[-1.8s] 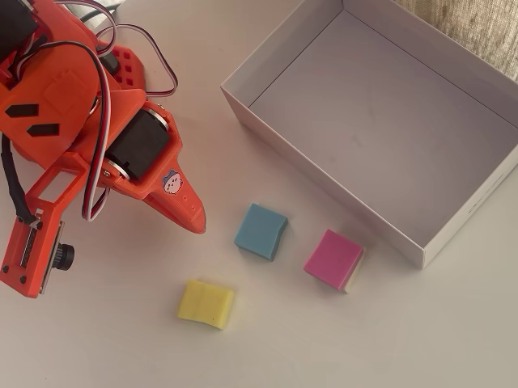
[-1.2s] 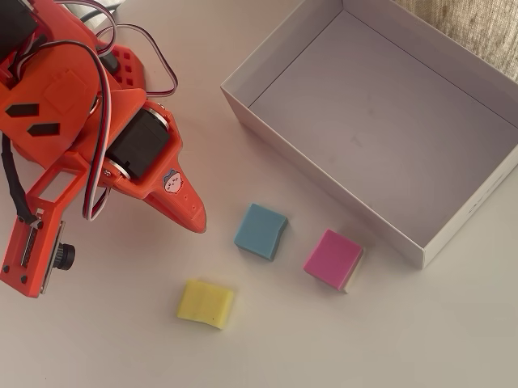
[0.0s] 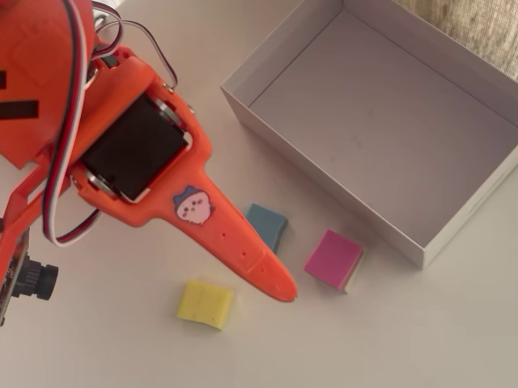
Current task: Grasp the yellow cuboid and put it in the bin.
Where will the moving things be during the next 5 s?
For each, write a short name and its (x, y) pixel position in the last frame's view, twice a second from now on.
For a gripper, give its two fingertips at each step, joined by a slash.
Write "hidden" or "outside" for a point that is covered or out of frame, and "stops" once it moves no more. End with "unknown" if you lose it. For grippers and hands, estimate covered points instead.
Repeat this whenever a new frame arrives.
yellow cuboid: (206, 304) (206, 304) (206, 304) (206, 306) (217, 311) (229, 318) (265, 272) (368, 84) (382, 151) (397, 209) (397, 209)
gripper: (265, 263)/(288, 304) (227, 319)/outside (206, 291)/(192, 374) (220, 265)/(213, 343) (197, 267)/(189, 329) (207, 268)/(205, 291) (273, 309)/(283, 331) (351, 79)/(374, 68) (349, 106)/(439, 40) (256, 250)/(273, 234) (213, 246)/(217, 248)

